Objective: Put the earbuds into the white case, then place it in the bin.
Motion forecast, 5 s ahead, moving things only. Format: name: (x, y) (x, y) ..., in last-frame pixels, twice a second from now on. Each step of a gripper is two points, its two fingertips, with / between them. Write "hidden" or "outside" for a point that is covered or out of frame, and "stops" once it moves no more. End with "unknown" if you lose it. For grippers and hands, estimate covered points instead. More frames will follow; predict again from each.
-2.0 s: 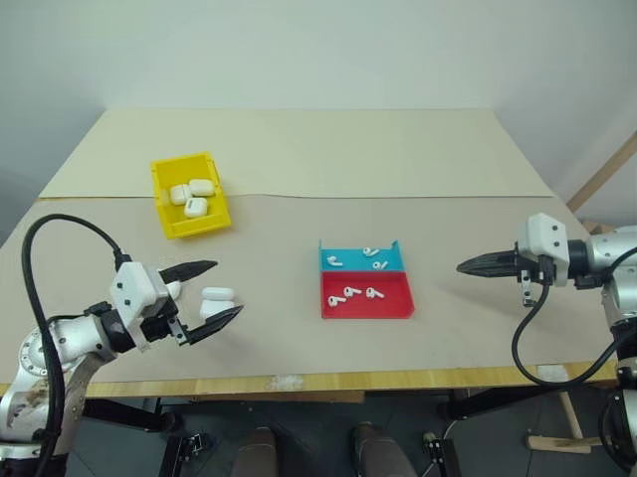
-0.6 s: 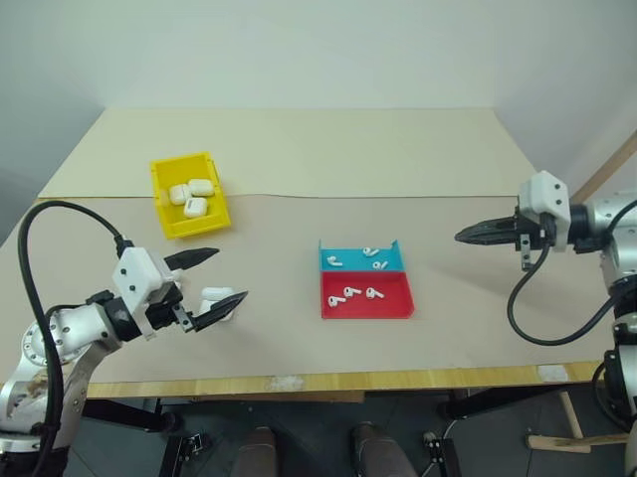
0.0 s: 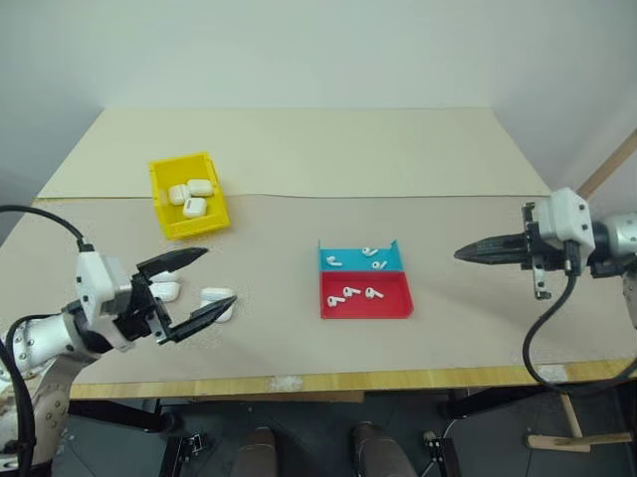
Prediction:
left gripper: (209, 249)/(238, 296) (203, 271)/(230, 313) (179, 277)/(213, 311) (186, 288)/(220, 318) (195, 285)/(241, 294) (201, 295)/(242, 304) (206, 301)/(247, 309) (205, 299)/(242, 307) (204, 296)/(237, 305) (200, 288)/(232, 298) (206, 286)/(239, 296)
right gripper: (454, 253)/(455, 256) (449, 276)/(448, 332) (448, 275)/(441, 325) (435, 278)/(430, 326) (435, 290)/(428, 339) (436, 292)/(429, 340) (439, 296)/(430, 344) (439, 298)/(430, 345) (440, 300)/(430, 347) stops

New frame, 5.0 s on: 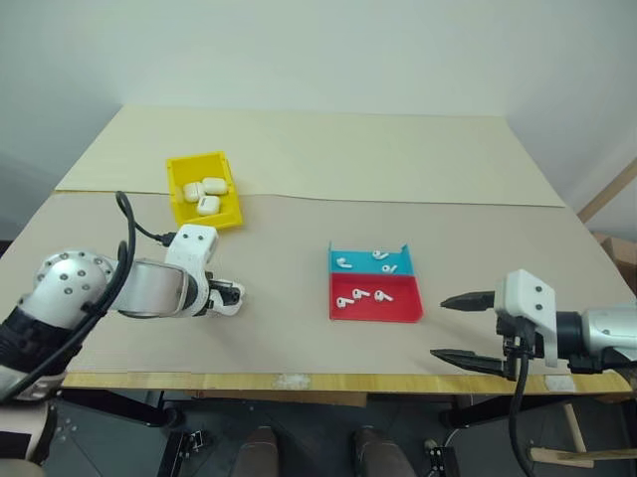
white earbud charging case: (227, 298) (228, 298) (228, 297) (229, 297) (250, 245) (265, 244) (266, 266) (266, 287) (265, 295) stops
left gripper: (206, 286)/(239, 296) (208, 291)/(240, 300) (211, 295)/(242, 305) (212, 298)/(243, 307) (233, 245)/(269, 260) (253, 240)/(289, 257) (254, 258)/(288, 282) (254, 277)/(288, 307) (253, 284)/(286, 317) (252, 287)/(285, 321) (252, 289)/(286, 323)
right gripper: (440, 305)/(430, 351) (441, 307)/(430, 353) (442, 309)/(431, 355) (443, 309)/(431, 355) (446, 293)/(433, 339) (426, 267)/(422, 317) (404, 271)/(402, 310) (383, 276)/(382, 304) (372, 280)/(373, 303) (371, 283)/(373, 304) (370, 285)/(372, 300)

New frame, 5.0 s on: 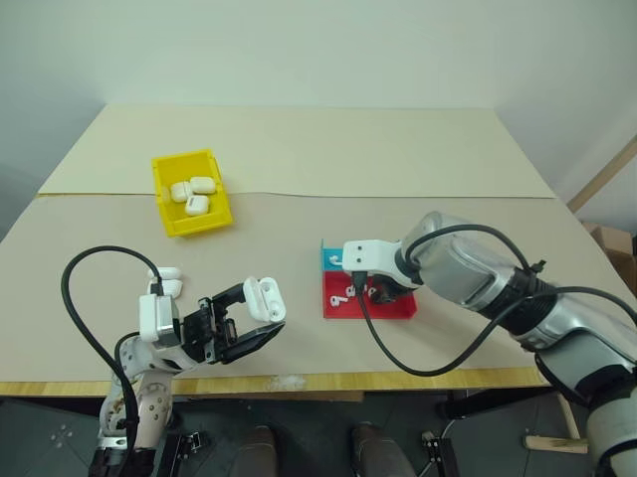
white earbud charging case: (264, 300) (264, 300) (265, 301) (268, 288) (280, 269) (302, 268) (307, 266) (312, 267) (313, 268) (314, 270) (312, 275)
white earbud: (374, 292) (372, 291) (372, 291) (377, 259) (376, 212) (356, 213) (326, 229) (308, 241) (318, 241) (322, 245) (318, 254)
left gripper: (252, 289)/(286, 323) (252, 289)/(285, 322) (253, 289)/(286, 323) (255, 276)/(291, 311) (267, 258)/(304, 297) (291, 257)/(321, 302) (295, 256)/(326, 301) (300, 256)/(332, 302) (301, 256)/(333, 303) (302, 258)/(334, 305) (300, 263)/(331, 310)
right gripper: (370, 285)/(372, 300) (370, 287)/(371, 297) (370, 287)/(371, 296) (375, 255)/(373, 266) (374, 205)/(367, 221) (351, 202)/(345, 225) (320, 217)/(316, 241) (301, 230)/(298, 254) (311, 230)/(308, 254) (316, 228)/(313, 257) (324, 216)/(321, 255)

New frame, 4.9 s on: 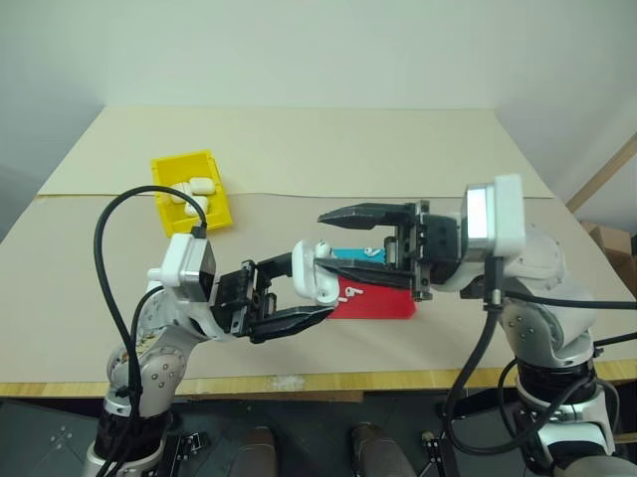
white earbud charging case: (316, 272) (296, 284) (276, 296) (276, 313) (280, 317) (282, 315) (284, 314) stops
white earbud: (322, 250) (303, 266) (283, 282) (282, 298) (286, 302) (287, 300) (289, 299) stops
left gripper: (304, 260)/(335, 308) (284, 271)/(315, 317) (265, 282)/(295, 326) (265, 297)/(295, 342) (268, 300)/(299, 347) (270, 299)/(302, 345) (272, 299)/(305, 343) stops
right gripper: (317, 220)/(315, 260) (348, 201)/(344, 236) (378, 182)/(374, 211) (368, 219)/(373, 238) (367, 252)/(379, 265) (366, 256)/(377, 268) (365, 258)/(376, 270) stops

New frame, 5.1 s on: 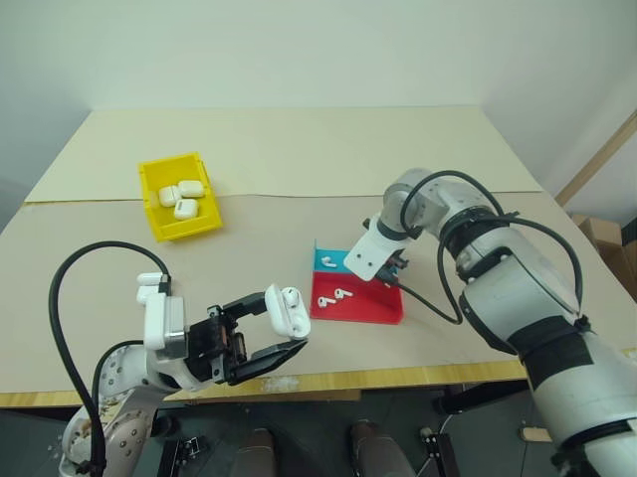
white earbud charging case: (287, 312) (289, 312) (290, 311) (291, 311) (292, 303) (297, 284) (301, 274) (298, 282) (302, 278) stops
white earbud: (292, 297) (293, 297) (294, 296) (295, 296) (297, 288) (302, 269) (307, 260) (305, 269) (308, 265) stops
white earbud: hidden hidden hidden hidden hidden (420, 165) (392, 234) (344, 241) (324, 260) (320, 263) (319, 270)
left gripper: (276, 298)/(309, 341) (277, 298)/(310, 341) (278, 297)/(311, 340) (279, 297)/(312, 340) (280, 290)/(314, 333) (284, 271)/(318, 315) (290, 263)/(322, 305) (288, 270)/(317, 312) (292, 266)/(320, 308) (293, 264)/(322, 305) (293, 263)/(324, 304)
right gripper: (366, 262)/(373, 270) (367, 263)/(373, 270) (367, 263)/(372, 270) (367, 263)/(372, 270) (380, 227)/(380, 239) (421, 155)/(409, 175) (391, 221)/(382, 247) (342, 231)/(335, 253) (323, 249)/(317, 272) (320, 252)/(314, 275) (317, 258)/(312, 282)

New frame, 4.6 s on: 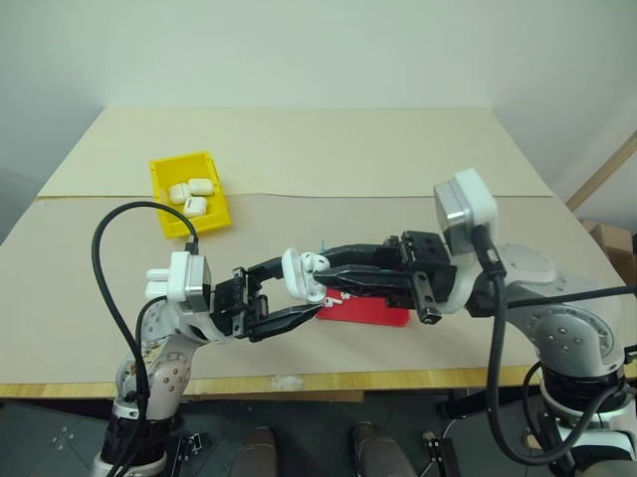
white earbud charging case: (303, 276) (304, 274) (305, 273) (307, 272) (307, 263) (314, 244) (329, 238) (335, 242) (335, 241) (331, 238) (292, 210)
white earbud: (309, 262) (310, 261) (311, 260) (313, 259) (312, 250) (319, 232) (334, 226) (340, 231) hidden hidden hidden
white earbud: (320, 265) (319, 271) (319, 277) (318, 281) (317, 272) (324, 253) (339, 247) (345, 250) hidden hidden hidden
left gripper: (293, 264)/(322, 305) (294, 263)/(324, 304) (295, 262)/(325, 302) (296, 261)/(327, 301) (296, 253)/(326, 291) (303, 235)/(332, 272) (318, 230)/(347, 266) (323, 234)/(352, 270) (326, 231)/(348, 269) (323, 226)/(342, 265) (281, 203)/(307, 231)
right gripper: (318, 254)/(313, 276) (316, 259)/(312, 283) (314, 264)/(311, 290) (315, 264)/(314, 293) (336, 226)/(335, 244) (331, 183)/(330, 189) (300, 196)/(299, 201) (299, 221)/(298, 226) (326, 227)/(326, 232) (355, 229)/(355, 234) (386, 220)/(385, 224)

